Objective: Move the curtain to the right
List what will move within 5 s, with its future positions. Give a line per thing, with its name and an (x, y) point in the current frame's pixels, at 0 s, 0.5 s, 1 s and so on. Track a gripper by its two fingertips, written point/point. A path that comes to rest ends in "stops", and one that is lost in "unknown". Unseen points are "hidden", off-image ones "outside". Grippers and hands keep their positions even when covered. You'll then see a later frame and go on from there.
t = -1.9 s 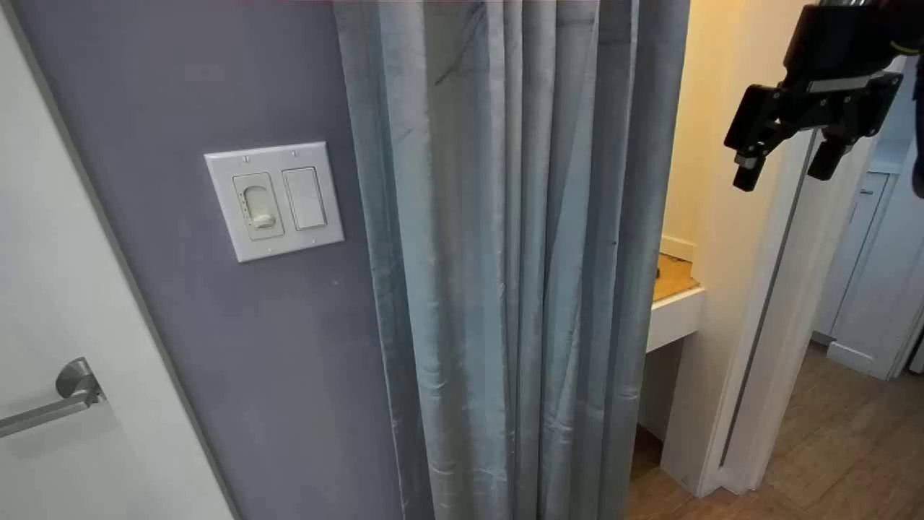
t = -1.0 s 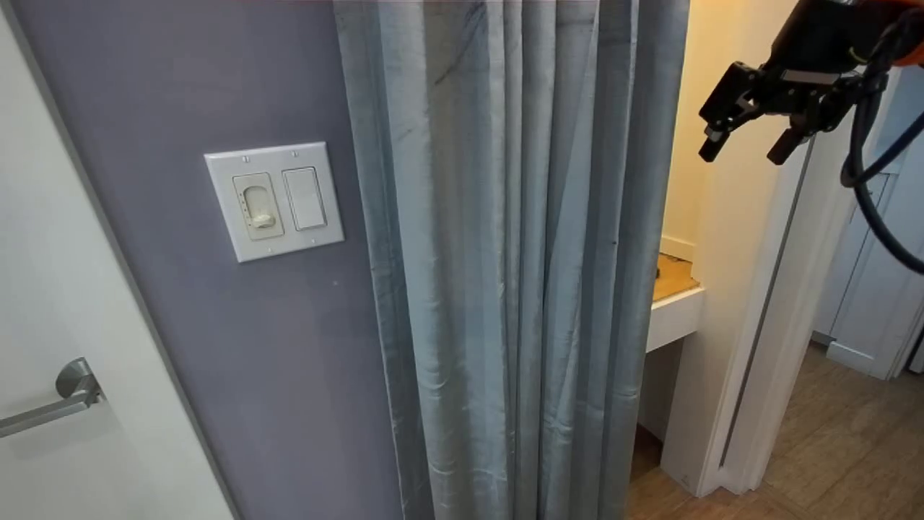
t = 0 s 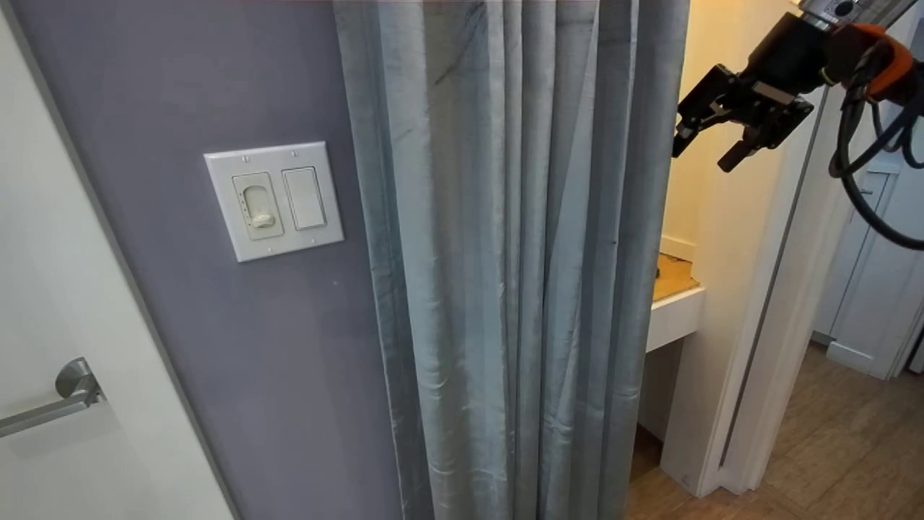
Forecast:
grey curtain: (513, 246) (513, 246) (513, 246) (517, 246) (526, 246) (535, 246) (543, 246) (548, 243) (556, 243) (561, 243) (568, 240)
gripper: (719, 169)/(670, 155) (690, 164)/(646, 150) (650, 161)/(630, 156) (658, 135)/(657, 135) (690, 123)/(688, 122) (693, 120)/(692, 120) (716, 112)/(714, 112) (743, 89)/(742, 89) (772, 76)/(771, 76) (779, 76)/(778, 75) (812, 76)/(811, 76)

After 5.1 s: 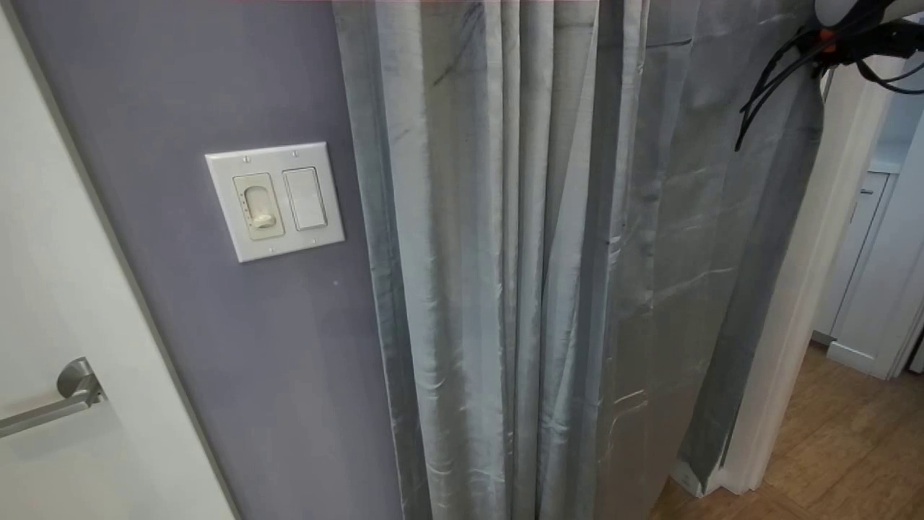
grey curtain: (569, 240) (582, 240) (590, 239) (596, 239) (603, 241) (616, 247) (575, 243) (563, 242) (571, 244) (580, 245) (581, 246)
gripper: (818, 76)/(816, 76) (849, 82)/(848, 82) (880, 84)/(879, 84) (892, 90)/(890, 89) (900, 92)/(898, 92) (916, 133)/(902, 129) outside/(905, 157) outside/(915, 138) outside/(914, 117) outside/(915, 91) outside/(920, 45)

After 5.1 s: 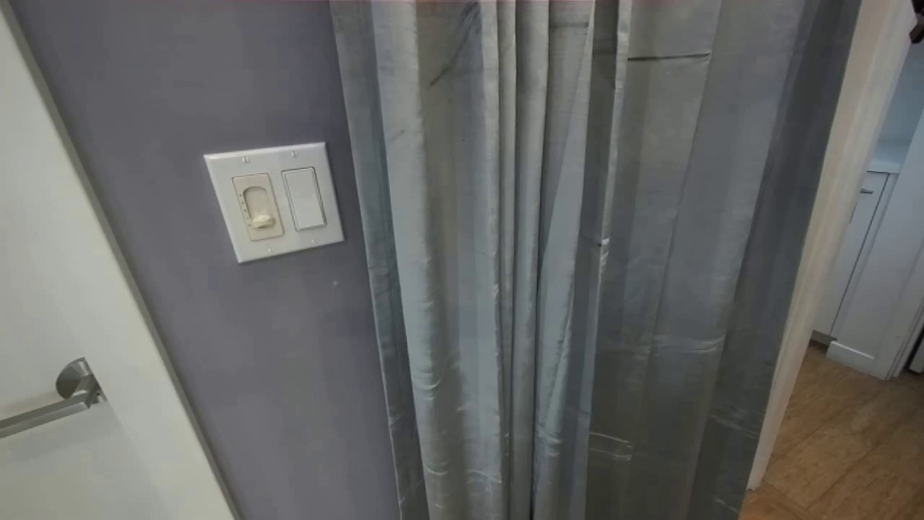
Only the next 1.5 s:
gripper: outside/(919, 40) outside/(904, 16) stops

